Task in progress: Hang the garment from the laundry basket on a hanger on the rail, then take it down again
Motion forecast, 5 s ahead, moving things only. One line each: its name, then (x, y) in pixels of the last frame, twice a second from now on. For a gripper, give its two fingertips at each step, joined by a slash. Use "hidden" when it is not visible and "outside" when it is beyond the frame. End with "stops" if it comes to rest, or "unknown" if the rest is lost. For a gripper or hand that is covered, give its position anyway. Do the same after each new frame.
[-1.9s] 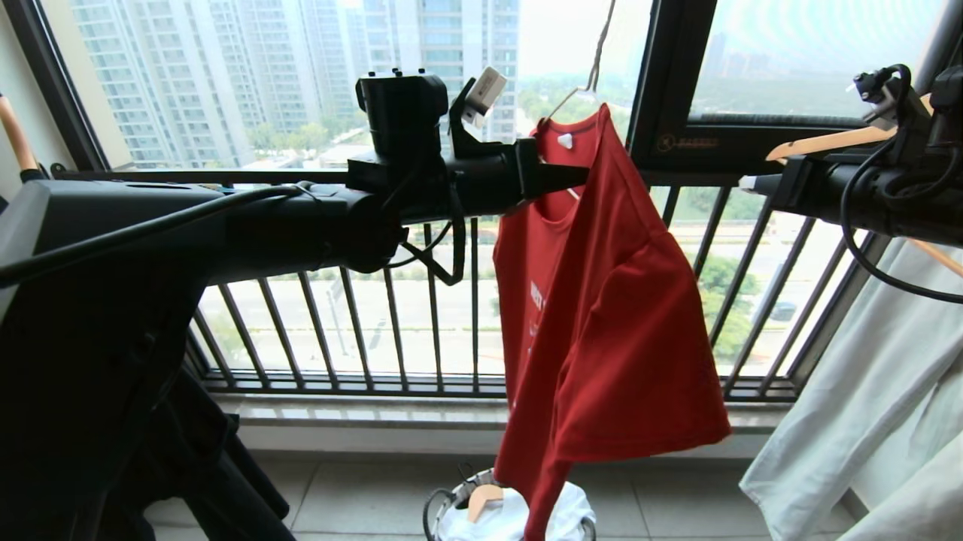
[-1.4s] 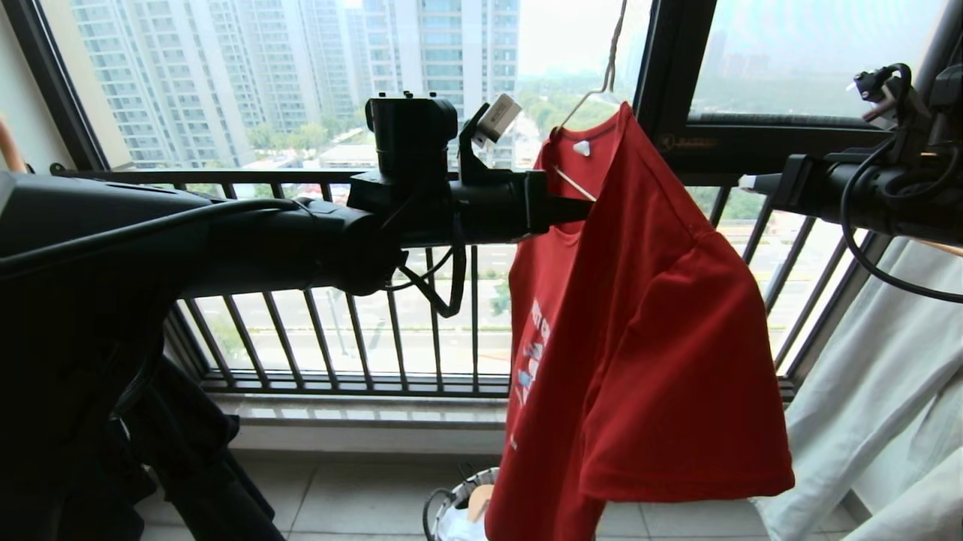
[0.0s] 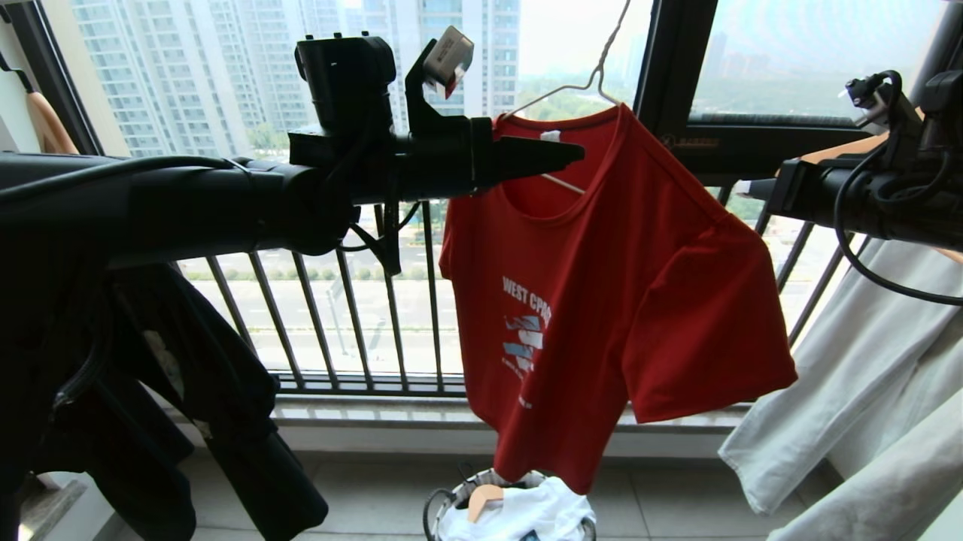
red printed T-shirt: (605, 293) (634, 306) (624, 299) (611, 292) (618, 298) (614, 289) (627, 292) (628, 297) (614, 304) (625, 307) (672, 318)
white wire hanger: (597, 132) (613, 127) (611, 126) (608, 126) (615, 125) (611, 123) (620, 123) (620, 125) (617, 128) (618, 127) (649, 130)
robot's left gripper: (567, 157)/(587, 146) (568, 162)/(590, 160) (608, 175)/(636, 181) (606, 165)/(640, 172) (624, 172)/(657, 181) (639, 172)/(675, 183) (645, 167)/(684, 178) (654, 169)/(677, 176) (664, 171)/(665, 172) (670, 169)/(671, 169) (724, 192)/(726, 193)

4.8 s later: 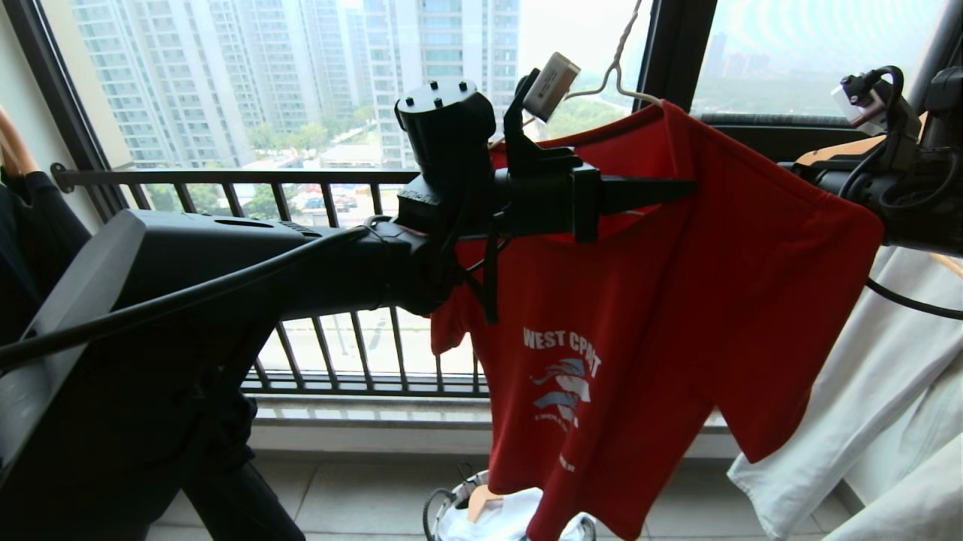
red printed T-shirt: (647, 308) (709, 334) (724, 340) (687, 329) (609, 300) (568, 286) (607, 299) (638, 309) (628, 308) (613, 303) (592, 296)
white wire hanger: (632, 128) (674, 133) (681, 134) (651, 133) (595, 127) (569, 126) (605, 128) (637, 133) (635, 135) (615, 132) (596, 129)
robot's left gripper: (702, 179)/(704, 179) (743, 206)/(745, 207) (721, 181)/(724, 181) (697, 176)/(715, 179) (603, 188)/(641, 189) (536, 202)/(575, 198) (467, 218)/(469, 218) (473, 252)/(475, 252) (482, 262)/(484, 261) (478, 247)/(479, 247) (461, 234)/(463, 234)
robot's right gripper: (721, 197)/(722, 197) (722, 196)/(723, 196) (722, 196)/(723, 196) (722, 196)/(723, 196) (724, 195)/(725, 195) (730, 194)/(731, 194) (779, 163)/(780, 163) (880, 85)/(881, 86) (834, 120)/(833, 120) (671, 161)/(672, 161) (649, 158)/(650, 158)

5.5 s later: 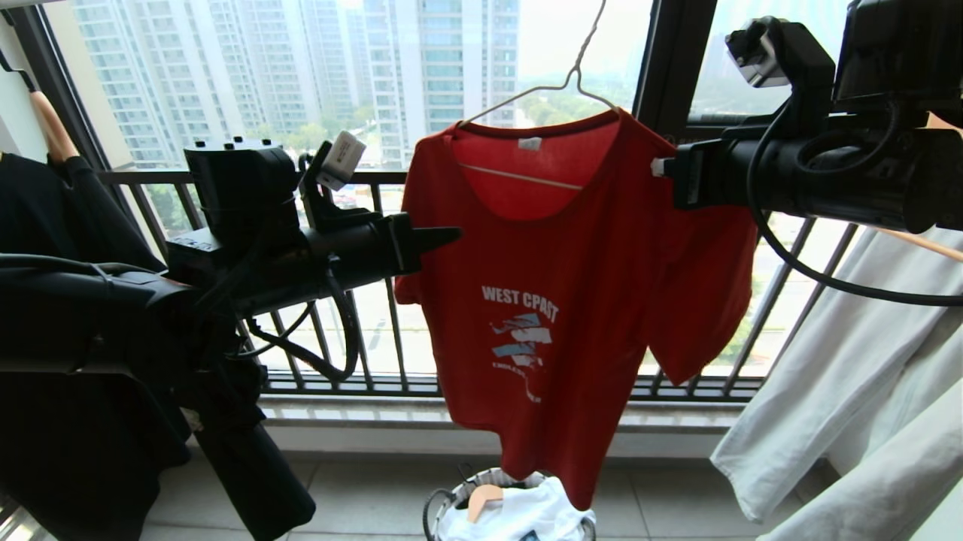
red printed T-shirt: (572, 290) (600, 297) (627, 305) (636, 304) (644, 292) (653, 284) (654, 292) (616, 293) (591, 312) (590, 306) (590, 301)
white wire hanger: (578, 126) (606, 129) (632, 131) (640, 129) (648, 127) (656, 125) (659, 127) (623, 130) (592, 133) (586, 131) (594, 132)
robot's left gripper: (456, 228)/(458, 227) (454, 220)/(455, 220) (448, 212)/(450, 212) (443, 207)/(445, 207) (441, 203)/(443, 203) (442, 206)/(444, 205) (442, 205)/(444, 205) (443, 206)/(444, 206) (439, 202)/(441, 202) (371, 225)/(372, 225) (171, 272)/(172, 271)
robot's right gripper: (657, 171)/(658, 171) (650, 169)/(652, 168) (640, 161)/(641, 160) (661, 154)/(662, 154) (677, 146)/(678, 145) (695, 151)/(696, 151) (706, 170)/(708, 169) (732, 214)/(733, 214) (748, 240)/(749, 240) (830, 278)/(831, 277) outside

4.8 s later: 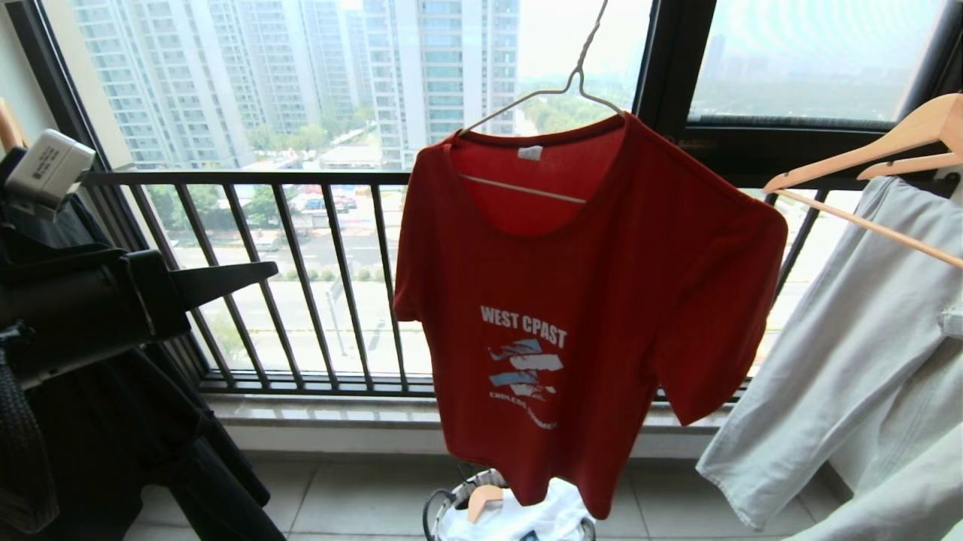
red printed T-shirt: (581, 301) (603, 301) (655, 298) (635, 307) (599, 314) (607, 315) (616, 315) (630, 318) (655, 324) (634, 326) (590, 330)
white wire hanger: (585, 132) (608, 131) (650, 129) (632, 132) (593, 135) (597, 135) (601, 135) (610, 135) (630, 135) (613, 135) (578, 137)
robot's left gripper: (269, 264)/(270, 263) (80, 326)/(81, 326) outside outside outside outside outside stops
robot's right gripper: (941, 321)/(943, 320) (659, 167)/outside outside outside outside outside outside outside outside outside outside

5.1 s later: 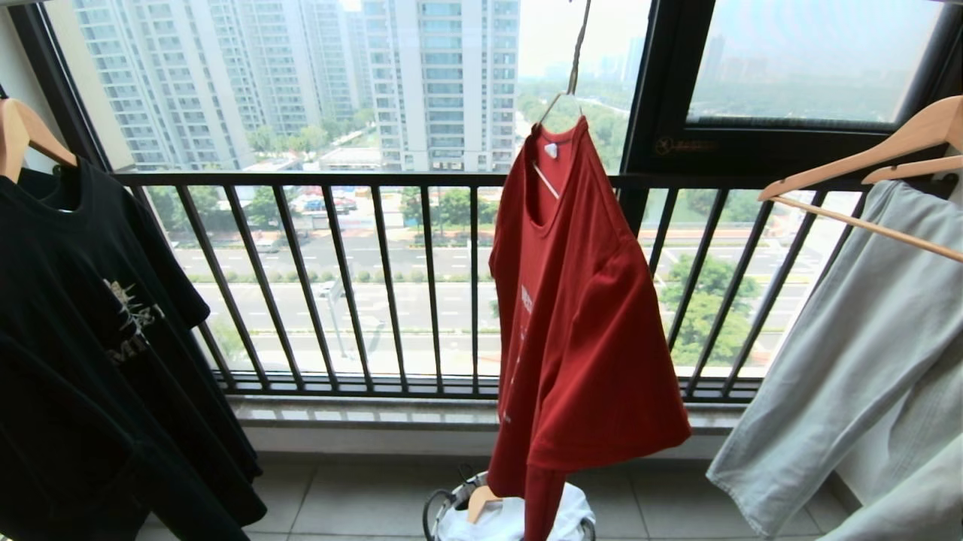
red printed T-shirt: (584, 331) (578, 338) (581, 343) (583, 345) (579, 344) (546, 331) (521, 322) (518, 315) (541, 313) (553, 314) (551, 315)
white wire hanger: (573, 137) (568, 134) (586, 137) (598, 136) (602, 134) (584, 137) (561, 134) (561, 132) (583, 134) (597, 134) (594, 133)
robot's right gripper: outside outside outside outside outside (833, 131)/(834, 130) (698, 112)/(700, 111) (583, 110)/(585, 109) (499, 125)/(502, 124) (492, 151)/(494, 150) (505, 167)/(507, 167)

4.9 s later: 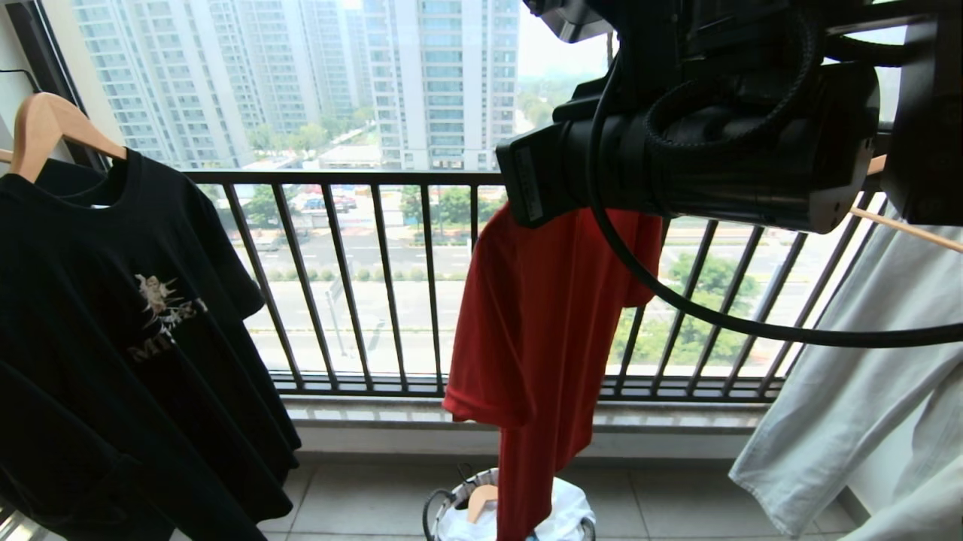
red printed T-shirt: (551, 313) (551, 321) (536, 335) (562, 326) (598, 311) (623, 297) (651, 310) (625, 302) (668, 307) (665, 304) (662, 313)
white wire hanger: (597, 132) (586, 134) (574, 135) (580, 134) (593, 132) (612, 131) (637, 128) (638, 119) (653, 116) (652, 114) (643, 108)
robot's right gripper: (502, 165)/(504, 164) (517, 167)/(519, 166) (568, 124)/(571, 124) (552, 102)/(613, 78) (562, 116)/(637, 80) (564, 100)/(647, 62) (568, 83)/(634, 54) (604, 61)/(608, 59) (609, 50)/(613, 48) (605, 42)/(610, 40) (602, 34)/(607, 32)

